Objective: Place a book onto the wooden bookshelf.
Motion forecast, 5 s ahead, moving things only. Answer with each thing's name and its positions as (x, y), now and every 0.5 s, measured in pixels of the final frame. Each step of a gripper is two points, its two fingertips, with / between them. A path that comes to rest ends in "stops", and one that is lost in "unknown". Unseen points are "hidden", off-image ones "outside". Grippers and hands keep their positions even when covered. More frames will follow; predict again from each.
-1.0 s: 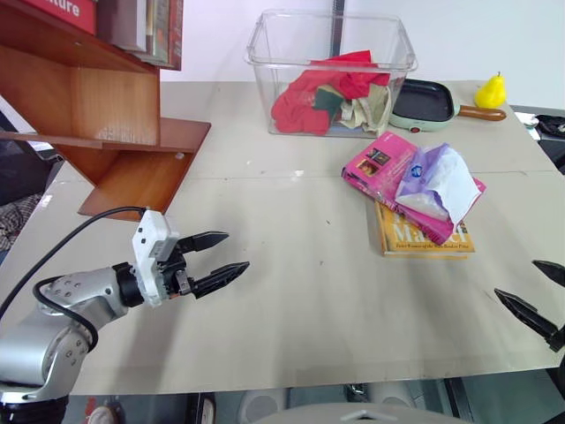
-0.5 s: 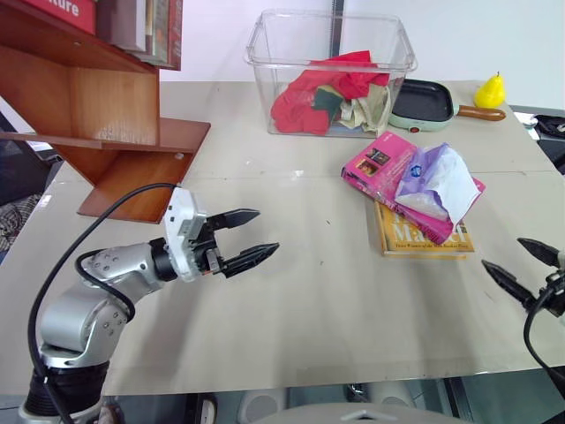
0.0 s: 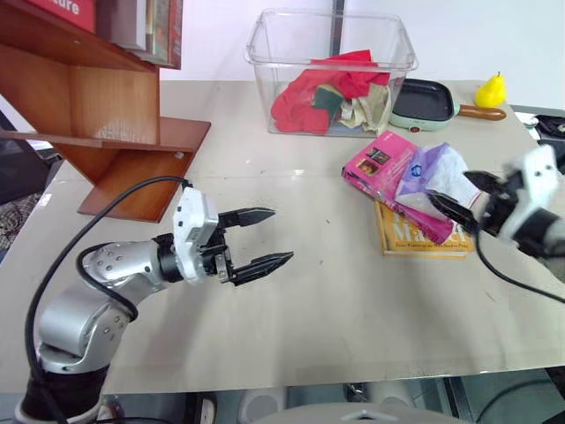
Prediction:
purple tissue pack: (436, 183) (439, 178) (541, 189) (555, 220) (548, 235) (547, 241) (553, 243) hidden (552, 239) (550, 239) (546, 236)
pink book: (413, 186) (413, 186) (410, 186) (404, 184) (404, 184) (400, 186) (391, 192) (385, 195) (384, 195) (382, 194) (378, 192)
left gripper: (275, 212)/(294, 254) (295, 192)/(313, 246) (327, 184)/(340, 241) (331, 188)/(343, 244) (309, 196)/(322, 246) (297, 207)/(314, 246) (299, 219)/(319, 245) (314, 221)/(332, 234) (358, 206)/(358, 222) (371, 194)/(365, 212) (359, 191)/(357, 204)
right gripper: (463, 173)/(426, 192) (436, 169)/(424, 186) outside outside (448, 144)/(450, 163) (445, 153)/(446, 174) (453, 164)/(444, 187) (462, 201)/(440, 237) (474, 231)/(440, 275) (480, 243)/(440, 290) (479, 244)/(437, 291)

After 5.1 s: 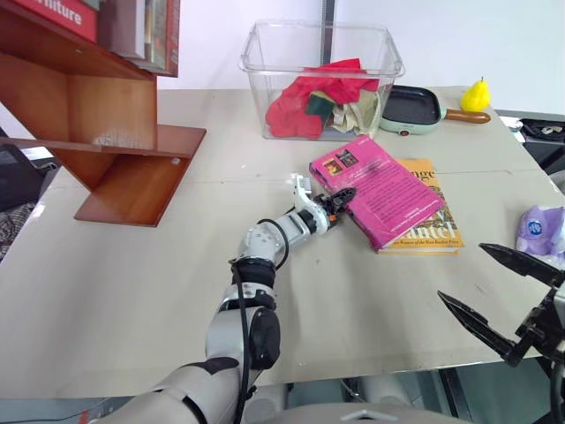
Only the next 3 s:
purple tissue pack: (545, 236) hidden (556, 238) hidden hidden (544, 237) (543, 232)
pink book: (377, 192) (334, 71) (126, 98) (102, 98) (98, 114) (92, 131) (90, 134)
left gripper: (357, 190)/(355, 202) (265, 85)/(286, 108) (84, 78)/(88, 110) (60, 83)/(67, 108) (44, 97)/(64, 143) (67, 122)/(98, 186) (278, 185)/(301, 231)
right gripper: (478, 245)/(437, 291) (441, 203)/(409, 254) (403, 185)/(385, 239) (426, 154)/(403, 221) (425, 148)/(406, 208) (421, 149)/(404, 202) (424, 193)/(396, 229)

